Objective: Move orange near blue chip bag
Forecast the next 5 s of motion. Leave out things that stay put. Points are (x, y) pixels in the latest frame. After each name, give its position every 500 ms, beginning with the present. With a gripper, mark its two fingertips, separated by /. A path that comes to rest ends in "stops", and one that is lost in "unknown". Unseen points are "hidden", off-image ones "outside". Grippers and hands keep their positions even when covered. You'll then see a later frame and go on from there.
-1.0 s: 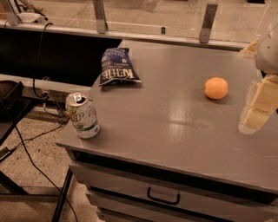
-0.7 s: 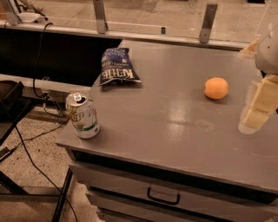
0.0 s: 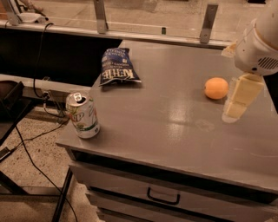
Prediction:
orange: (216, 88) (216, 88) (216, 88) (217, 88) (212, 85) (198, 79) (170, 69) (150, 69) (140, 74) (142, 78) (144, 82)
robot gripper: (228, 119)/(222, 53) (218, 110)/(216, 53) (213, 104)/(215, 57) (212, 98)/(212, 75) (208, 94)/(207, 77) (195, 87)/(193, 70) (168, 78)/(166, 59) (147, 78)/(146, 59) (136, 83)/(136, 64) (137, 86)/(139, 68) (139, 89)/(141, 72)

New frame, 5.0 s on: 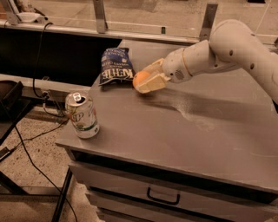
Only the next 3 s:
orange: (144, 82) (144, 82) (143, 82) (137, 84) (132, 86) (135, 86) (132, 86)
robot gripper: (139, 89)/(141, 72) (139, 90)/(141, 73) (138, 90)/(140, 73) (139, 96)/(144, 67) (139, 101)/(149, 61) (141, 99)/(151, 57) (147, 93)/(157, 48)

